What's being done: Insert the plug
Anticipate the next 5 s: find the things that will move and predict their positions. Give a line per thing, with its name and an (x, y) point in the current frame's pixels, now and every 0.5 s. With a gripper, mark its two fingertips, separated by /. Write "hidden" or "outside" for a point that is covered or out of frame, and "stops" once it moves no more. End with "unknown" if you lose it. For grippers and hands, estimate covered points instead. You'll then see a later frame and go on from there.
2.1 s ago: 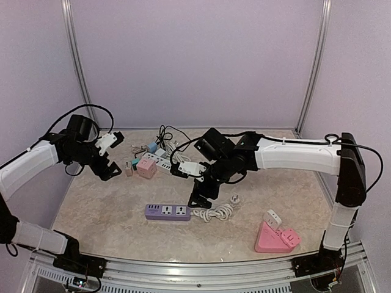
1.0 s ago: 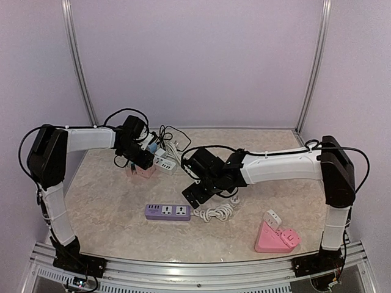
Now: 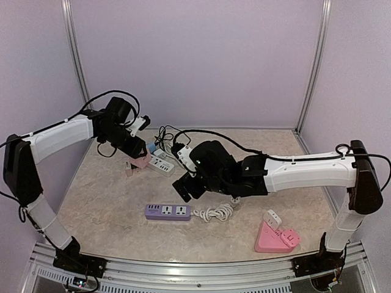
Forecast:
pink cube socket: (140, 158) (148, 145) (149, 152) (154, 154) (170, 181) (193, 178) (208, 175) (218, 179) (215, 159) (199, 135) (189, 126)
purple power strip: (167, 212) (167, 212) (167, 212) (167, 212) (167, 212) (167, 212) (169, 215) (170, 221) stops
robot's left gripper: (135, 148)/(145, 154) (143, 136)/(152, 144) (147, 139)/(155, 146) (141, 133)/(155, 146) (102, 144)/(112, 165) (135, 197)/(135, 224) (157, 196)/(155, 220) (164, 212)/(162, 229) (149, 146)/(150, 177) (135, 94)/(129, 137) (173, 108)/(172, 146)
robot's right gripper: (174, 185)/(196, 165) (144, 156)/(169, 133) (141, 160)/(162, 139) (144, 158)/(158, 145) (171, 190)/(174, 180) (180, 184)/(191, 179) (220, 178)/(237, 178) (223, 179)/(239, 178) (218, 179)/(217, 156) (189, 148)/(191, 123) (186, 141)/(189, 117)

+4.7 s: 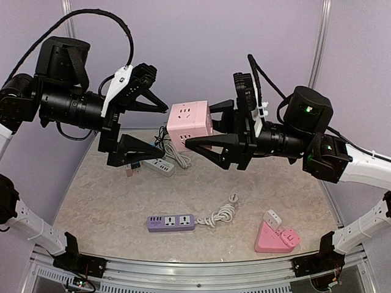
pink cube socket: (190, 126) (189, 126) (188, 128) (183, 124) (183, 118) (183, 118) (184, 149) (184, 196) (182, 221) (187, 214) (186, 215)
robot's left gripper: (165, 109)/(162, 153) (175, 108)/(173, 145) (178, 116)/(176, 142) (168, 111)/(175, 135) (169, 107)/(175, 132) (169, 105)/(175, 130) (141, 117)/(149, 152) (108, 167)/(115, 189) (113, 177)/(122, 196) (117, 181)/(125, 200) (117, 182)/(126, 201)
robot's right gripper: (187, 140)/(190, 116) (185, 140)/(189, 116) (185, 143)/(188, 118) (193, 115)/(208, 113) (182, 113)/(190, 123) (182, 109)/(182, 119) (181, 131)/(192, 130) (181, 216)/(181, 199) (180, 227)/(177, 210) (186, 220)/(183, 204) (185, 221)/(182, 206)

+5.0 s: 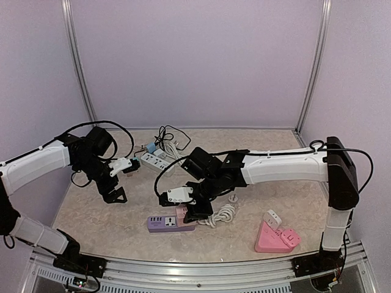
pink cube socket: (186, 215) (185, 218) (185, 220) (185, 220) (186, 218) (186, 218) (186, 218) (186, 218) (186, 219) (195, 221) (203, 221)
purple power strip: (171, 223) (172, 224) (172, 225) (172, 225) (172, 223) (172, 223) (172, 223) (172, 223) (172, 225) (181, 229) (188, 231)
robot's left gripper: (117, 182)/(126, 201) (117, 182)/(126, 201) (117, 182)/(126, 201) (117, 181)/(126, 201) (118, 182)/(126, 201) (119, 181)/(127, 201) (140, 199)/(144, 222) (152, 208)/(155, 233) (148, 203)/(155, 226) (166, 204)/(171, 228) (174, 220)/(178, 244)
robot's right gripper: (185, 221)/(182, 206) (184, 224)/(182, 208) (186, 228)/(184, 213) (186, 229)/(184, 213) (187, 227)/(186, 207) (191, 227)/(190, 200) (175, 175)/(202, 165) (174, 204)/(201, 201) (175, 208)/(193, 207) (184, 213)/(202, 211) (193, 214)/(210, 210)

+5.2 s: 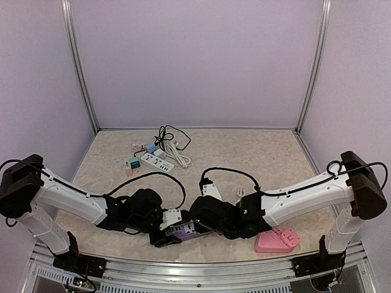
pink cube socket: (204, 221) (208, 215) (212, 209) (213, 208) (213, 206) (212, 204) (207, 204) (209, 203) (211, 202) stops
purple power strip: (189, 231) (193, 224) (198, 218) (199, 216) (199, 214) (197, 212) (192, 211) (195, 211) (198, 211) stops
small pink plug: (129, 169) (129, 169) (129, 169) (129, 169) (129, 169) (129, 169) (129, 169) (129, 169) (129, 169) (129, 169) (129, 160)
robot's left gripper: (177, 224)/(180, 241) (181, 219)/(185, 232) (186, 214)/(190, 225) (186, 214)/(190, 225) (186, 211)/(190, 222) (184, 209)/(188, 220) (184, 203)/(189, 222) (173, 163)/(177, 189) (106, 146)/(125, 142) (125, 166)/(138, 164) (125, 167)/(132, 166)
robot's right gripper: (194, 214)/(211, 210) (203, 225)/(225, 219) (202, 209)/(229, 204) (202, 201)/(225, 196) (204, 205)/(220, 201) (205, 206)/(220, 203) (202, 218)/(227, 208) (202, 194)/(230, 186) (208, 185)/(237, 178) stops

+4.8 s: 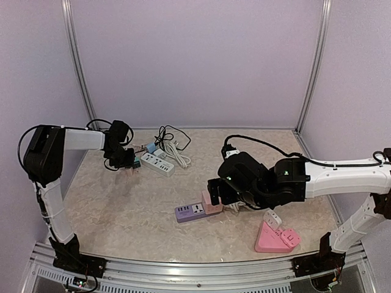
small pink plug: (129, 169) (129, 147) (133, 123) (147, 120) (155, 130) (157, 129) (157, 131) (187, 120) (185, 157) hidden hidden
robot's left gripper: (125, 165)/(133, 164) (125, 168)/(130, 167) (135, 96)/(138, 96) (156, 111)/(154, 113) (164, 118)/(163, 118) (165, 116)/(164, 116) (166, 117)/(165, 117) (150, 111)/(156, 131) (160, 143)/(158, 179) (173, 161)/(168, 187) (174, 164)/(173, 173)
robot's right gripper: (209, 187)/(237, 181) (209, 187)/(237, 180) (182, 150)/(207, 131) (137, 152)/(161, 111) (143, 132)/(168, 101) (148, 129)/(167, 106) (152, 130)/(165, 115) (175, 127)/(187, 118) (185, 166)/(193, 165) (169, 169)/(175, 171) (169, 163)/(178, 168)

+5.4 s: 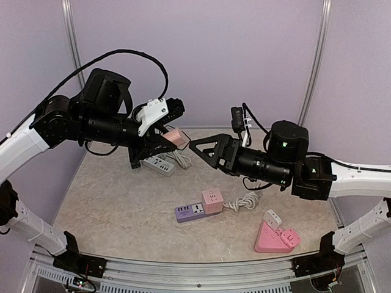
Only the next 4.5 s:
robot's left gripper: (172, 139)/(175, 147) (178, 135)/(181, 143) (180, 139)/(183, 147) (179, 137)/(183, 149) (152, 151)/(163, 175) (161, 184)/(171, 203) (167, 193)/(175, 212) stops
robot's right gripper: (191, 144)/(203, 152) (179, 129)/(190, 139) (181, 127)/(187, 133) (180, 129)/(186, 135) (202, 153)/(214, 153) (205, 183)/(216, 180) (203, 186)/(214, 182) (205, 188)/(217, 184) stops

